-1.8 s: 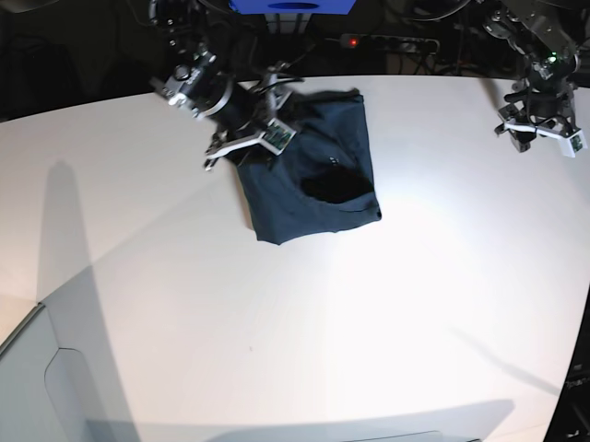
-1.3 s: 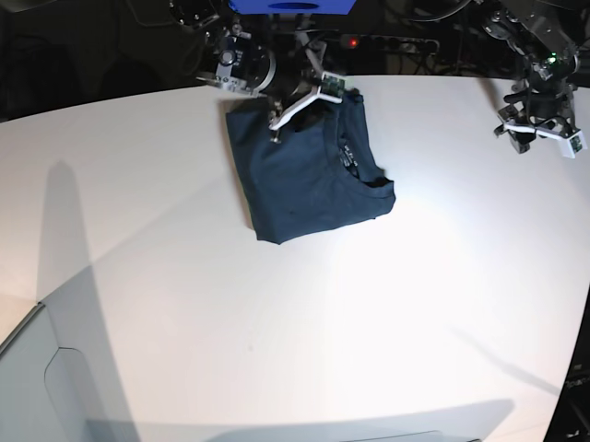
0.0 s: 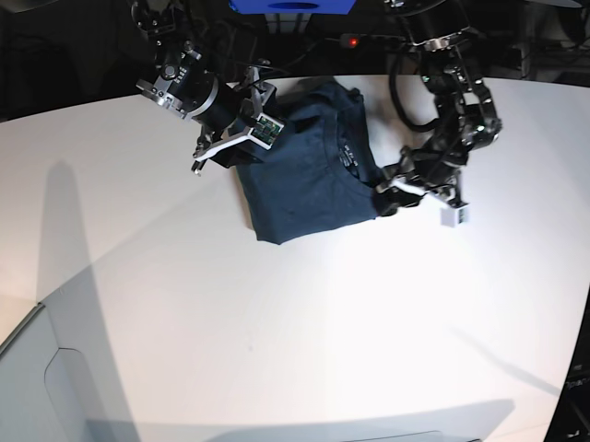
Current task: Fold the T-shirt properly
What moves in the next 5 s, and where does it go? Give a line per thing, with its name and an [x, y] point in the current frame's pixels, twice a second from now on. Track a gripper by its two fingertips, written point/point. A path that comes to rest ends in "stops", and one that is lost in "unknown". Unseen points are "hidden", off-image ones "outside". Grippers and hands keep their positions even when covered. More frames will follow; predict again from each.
robot's left gripper: [414, 210]/[395, 217] [398, 218]/[396, 219] [398, 238]/[396, 239] [429, 242]/[398, 251] [410, 180]/[382, 188] [393, 169]/[379, 175] [387, 175]/[385, 176] [394, 175]/[392, 175] [401, 185]/[384, 189] [415, 144]/[393, 147] [399, 131]/[380, 137]
robot's right gripper: [273, 142]/[253, 169] [270, 143]/[250, 170] [270, 141]/[250, 168] [270, 140]/[250, 166] [239, 168]/[218, 191] [247, 227]/[246, 228] [265, 232]/[264, 232] [245, 240]/[245, 240] [245, 214]/[244, 215] [201, 219]/[200, 219] [207, 214]/[206, 214]

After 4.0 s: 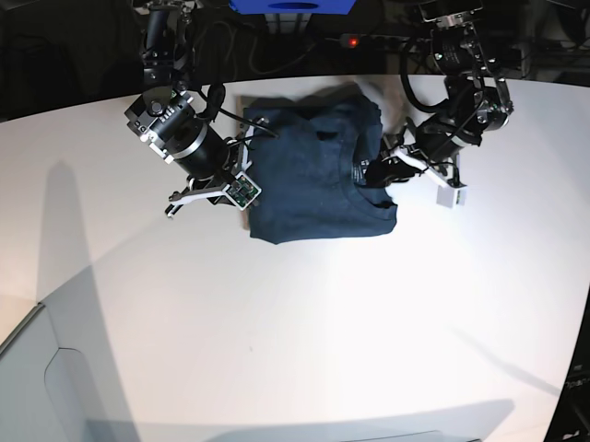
dark blue T-shirt: [314, 169] [315, 170] [315, 170] [316, 170] [317, 171] [330, 169] [328, 167] [328, 166] [327, 166] [326, 166] [300, 168]
robot's left gripper: [401, 185]/[384, 189] [415, 144]/[393, 147] [399, 131]/[380, 137] [383, 132]/[372, 135] [383, 141]/[381, 141] [422, 143]/[421, 143] [422, 130]/[406, 136] [428, 153]/[410, 159] [425, 171]/[403, 182] [393, 180]/[371, 190] [332, 200]/[328, 200]
robot's right gripper: [245, 214]/[244, 215] [201, 219]/[200, 219] [207, 214]/[206, 214] [207, 207]/[206, 207] [206, 207]/[205, 207] [206, 207]/[206, 207] [207, 198]/[207, 199] [204, 198]/[203, 198] [203, 192]/[202, 193] [202, 193]/[202, 193] [150, 202]/[149, 202]

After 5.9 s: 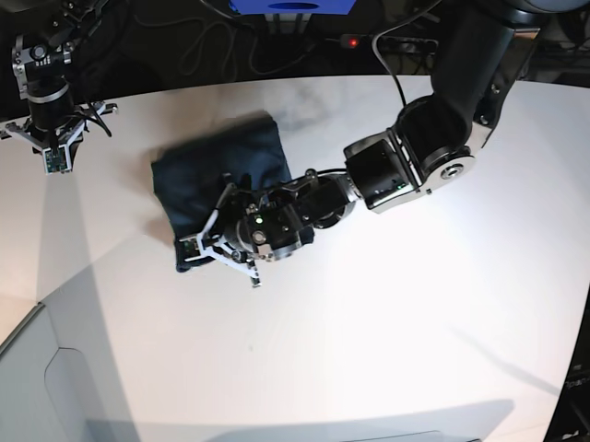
dark blue T-shirt: [225, 192] [228, 192] [232, 196] [236, 200] [239, 202] [239, 198] [235, 188] stops
robot's left gripper: [229, 243]/[225, 229] [236, 272]/[230, 256] [258, 309]/[241, 278] [453, 300]/[422, 298] [534, 194]/[508, 203] [565, 154]/[542, 167] [568, 135]/[547, 149] [561, 99]/[542, 112] [535, 30]/[535, 30] [447, 7]/[447, 7] [403, 9]/[403, 9]
robot's right gripper: [57, 175]/[56, 175] [62, 168]/[62, 168] [71, 172]/[70, 173] [149, 215]/[148, 216] [163, 211]/[163, 212] [184, 167]/[183, 167] [182, 149]/[181, 149] [145, 140]/[144, 140] [124, 55]/[124, 55] [153, 40]/[153, 40] [194, 22]/[194, 22]

